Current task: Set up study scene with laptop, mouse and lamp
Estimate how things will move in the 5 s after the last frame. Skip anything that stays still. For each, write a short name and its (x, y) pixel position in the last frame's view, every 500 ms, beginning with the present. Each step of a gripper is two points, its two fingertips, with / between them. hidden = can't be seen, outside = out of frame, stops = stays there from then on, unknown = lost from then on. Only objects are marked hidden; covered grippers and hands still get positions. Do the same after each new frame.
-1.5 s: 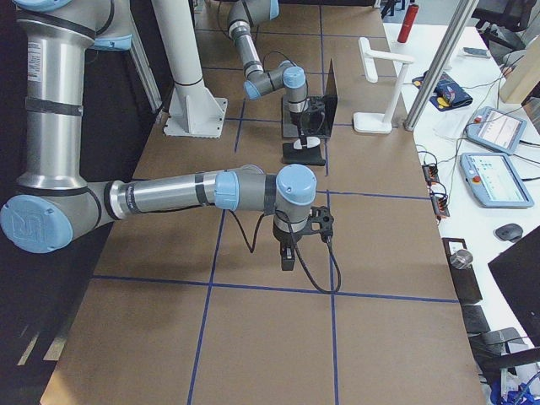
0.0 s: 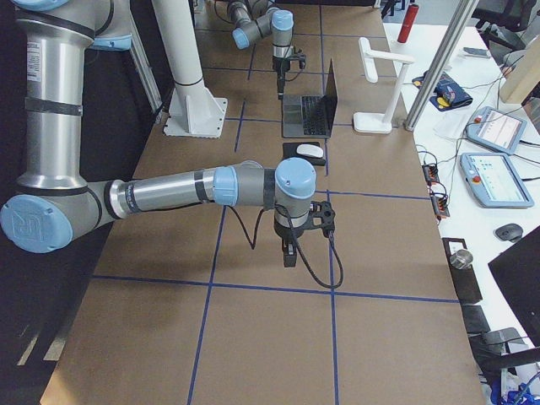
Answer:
robot's left gripper: (283, 91)/(283, 100) (290, 60)/(287, 69) (303, 29)/(299, 38) (301, 4)/(297, 11) outside stops
robot's right gripper: (285, 234)/(288, 262) (275, 245)/(275, 274) (269, 254)/(270, 284) (271, 254)/(273, 284) (271, 256)/(272, 286) (270, 259)/(271, 289) stops

